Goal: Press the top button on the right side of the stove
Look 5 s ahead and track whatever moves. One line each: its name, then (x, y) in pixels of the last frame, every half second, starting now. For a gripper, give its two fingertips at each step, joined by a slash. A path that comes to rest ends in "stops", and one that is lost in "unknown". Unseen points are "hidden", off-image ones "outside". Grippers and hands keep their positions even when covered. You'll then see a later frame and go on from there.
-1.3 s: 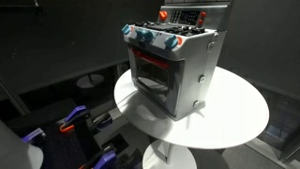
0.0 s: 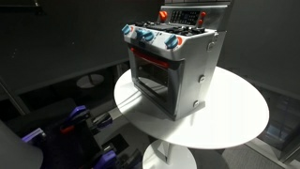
robot gripper: outside outside (188, 4)/(208, 0) (194, 6)/(213, 3) (199, 10)/(218, 7) (201, 12)/(220, 10) (201, 13)/(220, 11) (200, 15)/(219, 12) outside outside outside

